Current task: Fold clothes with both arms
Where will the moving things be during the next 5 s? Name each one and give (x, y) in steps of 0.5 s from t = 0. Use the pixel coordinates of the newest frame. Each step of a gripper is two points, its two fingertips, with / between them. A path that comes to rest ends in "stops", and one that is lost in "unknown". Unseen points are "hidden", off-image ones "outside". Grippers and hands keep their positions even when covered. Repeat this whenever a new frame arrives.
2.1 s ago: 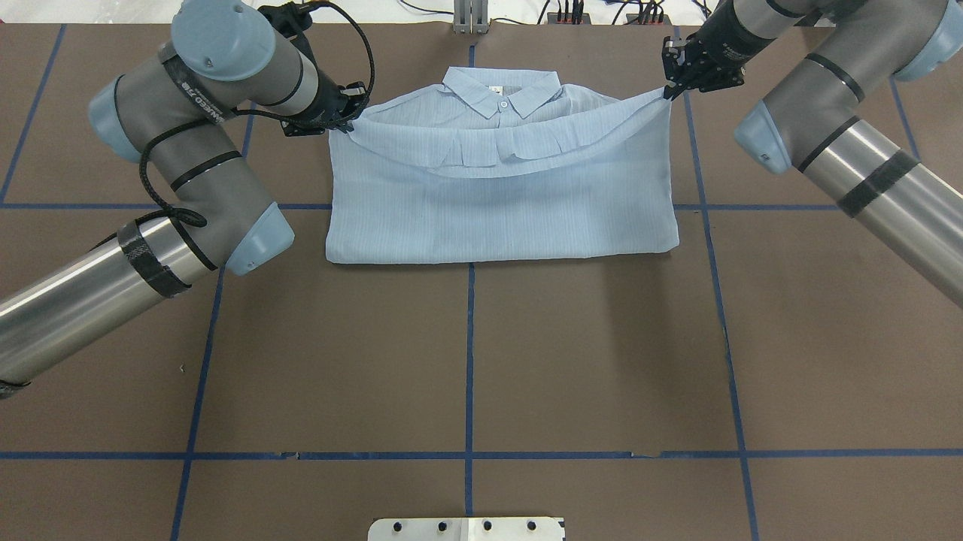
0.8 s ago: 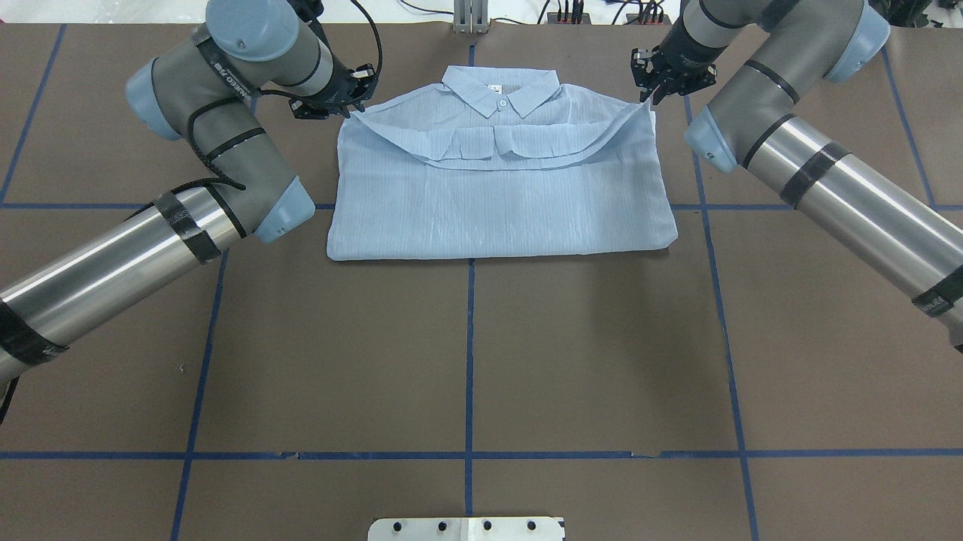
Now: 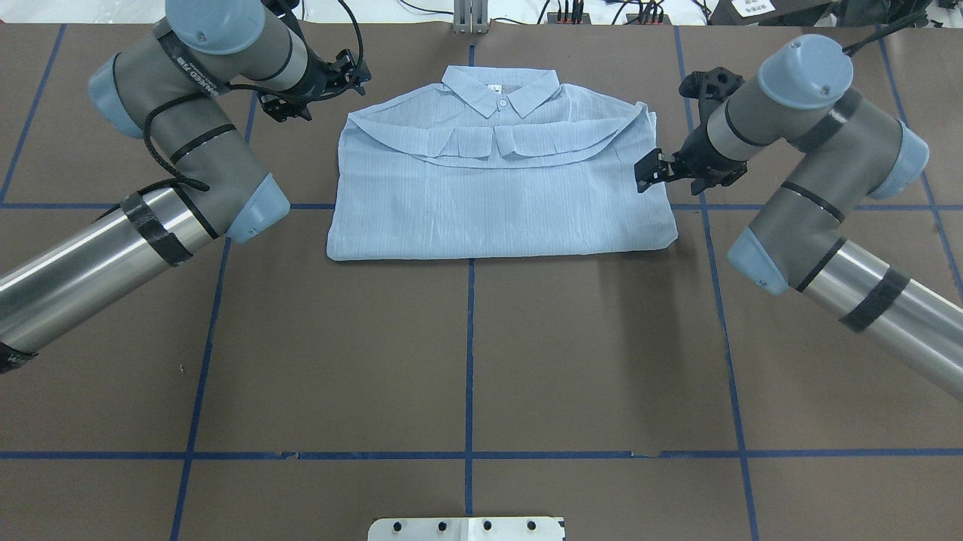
light blue collared shirt: (501, 176) (501, 176) (507, 180) (526, 191) (546, 207) (606, 297) (634, 360) (639, 371) stops
robot's left gripper: (310, 114)/(359, 92) (310, 114)/(360, 91) (306, 117)/(355, 94) (305, 117)/(354, 94) (300, 118)/(350, 94) (286, 130)/(337, 105) (280, 144)/(331, 119) (318, 191)/(370, 169) (379, 277)/(430, 251) (420, 323)/(468, 299) (426, 327)/(469, 305)
robot's right gripper: (639, 186)/(688, 188) (642, 234)/(689, 233) (653, 237)/(669, 236) (676, 244)/(676, 244) (741, 325)/(741, 325) (761, 466)/(761, 465) outside outside/(711, 521) (677, 406)/(728, 387) (691, 362)/(743, 349) (693, 360)/(744, 347)

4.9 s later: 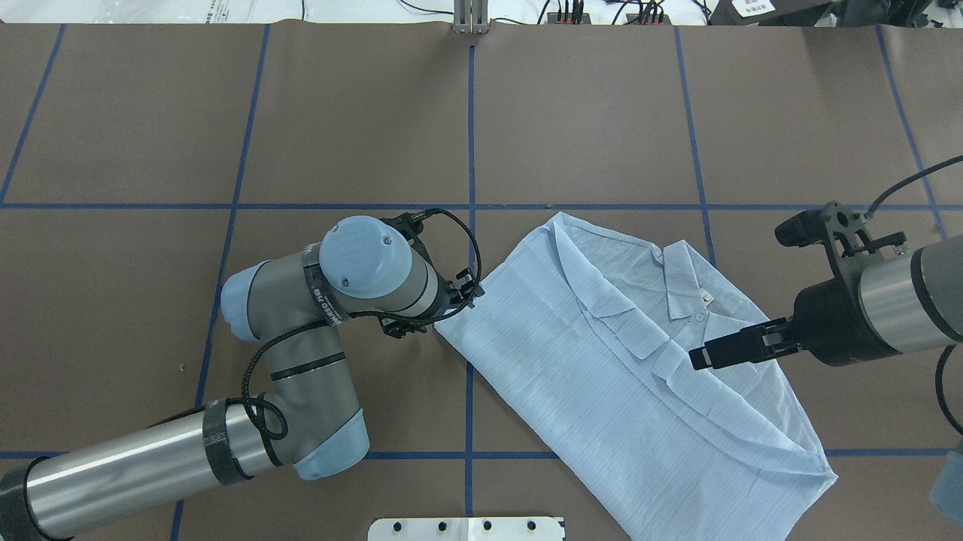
light blue collared shirt: (641, 377) (641, 377) (641, 377) (641, 377) (638, 375) (602, 356) (539, 315) (506, 270) (498, 254) stops
robot's left gripper: (425, 325)/(469, 303) (427, 329)/(468, 309) (434, 328)/(465, 312) (452, 320)/(453, 320) (447, 303)/(448, 303) (418, 241)/(418, 240) (396, 166)/(396, 165) (393, 110)/(394, 109) (402, 91)/(402, 91) (385, 87)/(409, 79) (343, 93)/(391, 78)
robot's right gripper: (692, 360)/(744, 347) (693, 359)/(745, 347) (694, 358)/(745, 345) (694, 357)/(746, 345) (697, 351)/(749, 340) (705, 335)/(757, 326) (714, 317)/(767, 310) (709, 304)/(762, 298) (707, 300)/(760, 294) (703, 297)/(756, 292) (680, 290)/(734, 285)

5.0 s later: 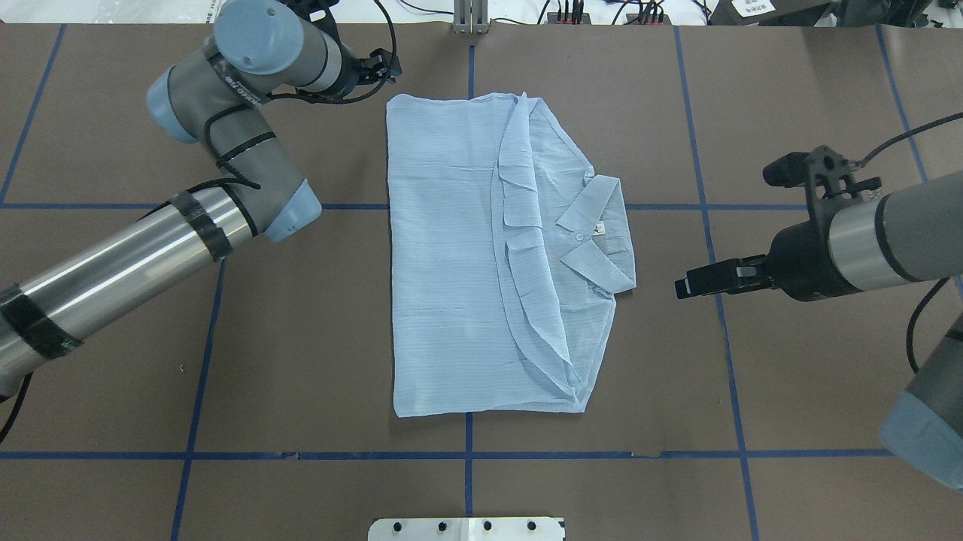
robot's left gripper: (342, 94)/(391, 79) (276, 133)/(330, 123) (258, 146)/(314, 136) (259, 147)/(315, 137) (262, 148)/(318, 137) (264, 150)/(320, 139) (277, 163)/(333, 151) (283, 171)/(339, 159) stops
robot's right gripper: (679, 291)/(733, 285) (605, 318)/(660, 306) (528, 348)/(585, 329) (520, 366)/(575, 345) (526, 375)/(578, 353) (543, 366)/(595, 343) (602, 351)/(654, 327) (654, 355)/(709, 330) (570, 309)/(622, 285) (529, 275)/(577, 250) (529, 255)/(575, 229)

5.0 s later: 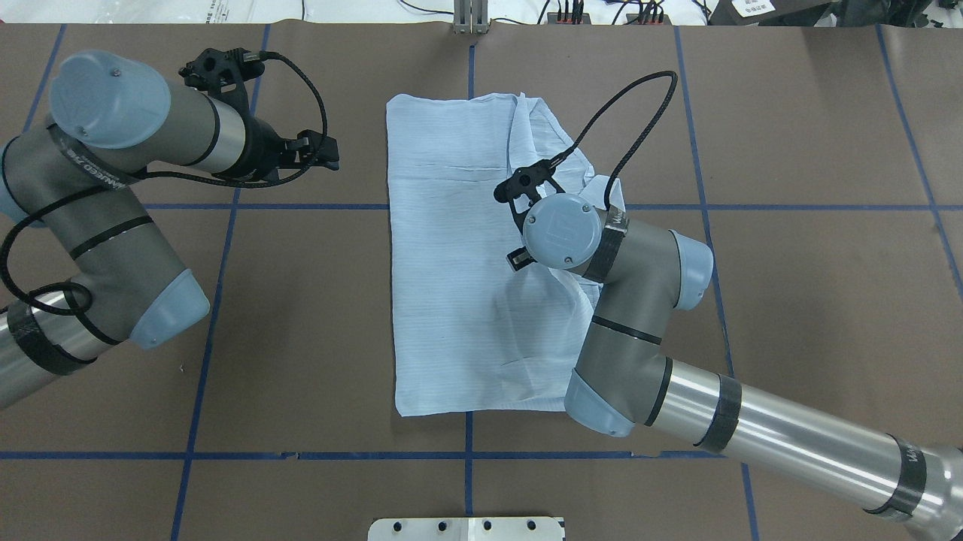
robot's left gripper: (279, 175)/(334, 164) (281, 175)/(336, 164) (288, 171)/(343, 159) (293, 174)/(348, 162) (332, 246)/(385, 226) (383, 348)/(435, 320) (390, 398)/(442, 370) (390, 412)/(441, 386) (394, 412)/(436, 391) (398, 411)/(432, 394) (408, 407)/(424, 399)
robot's right gripper: (529, 255)/(575, 229) (545, 255)/(591, 227) (590, 229)/(634, 200) (624, 205)/(670, 176) (635, 235)/(683, 209) (637, 256)/(691, 241) (632, 268)/(686, 256) stops

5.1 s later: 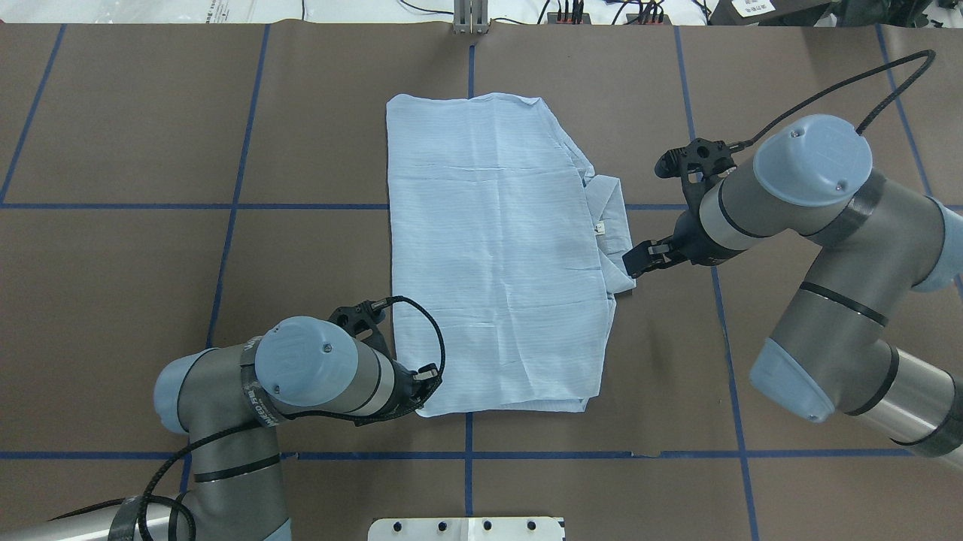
light blue collared shirt: (498, 254) (498, 254) (498, 254) (498, 254) (498, 254) (498, 254) (498, 254) (498, 254) (498, 254) (498, 254) (495, 279)
robot's right gripper: (633, 272)/(687, 259) (610, 292)/(666, 285) (557, 345)/(615, 362) (539, 386)/(592, 416) (544, 379)/(596, 410) (545, 380)/(596, 410) (543, 389)/(594, 418) (546, 393)/(588, 417) (558, 400)/(564, 404) (549, 387)/(550, 388) (545, 401)/(546, 401)

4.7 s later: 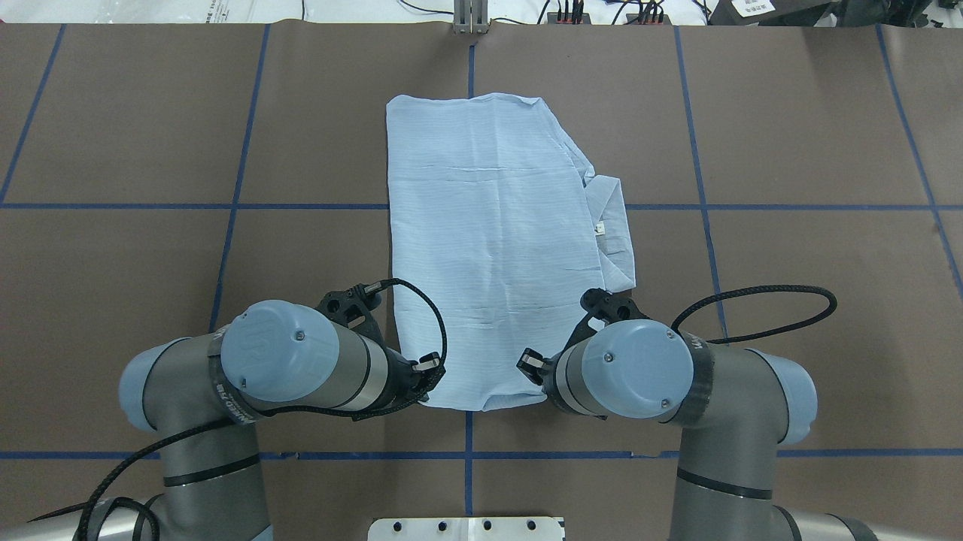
light blue collared shirt: (498, 254) (493, 300) (487, 343) (487, 323) (491, 304) (491, 295) (490, 288) (489, 281) stops
robot's left gripper: (423, 394)/(423, 393) (414, 434)/(415, 434) (405, 476)/(406, 475) (392, 427)/(393, 426) (400, 345)/(401, 345) (383, 277)/(384, 276) (391, 250)/(391, 250) (391, 236)/(391, 236) (391, 216)/(391, 215) (389, 210)/(390, 209) (373, 202)/(392, 190)
robot's right gripper: (548, 387)/(549, 388) (542, 426)/(543, 426) (554, 475)/(554, 475) (548, 401)/(549, 401) (549, 312)/(550, 313) (544, 255)/(545, 255) (538, 224)/(538, 224) (532, 215)/(533, 215) (525, 202)/(526, 202) (517, 198)/(517, 198) (506, 189)/(532, 197)

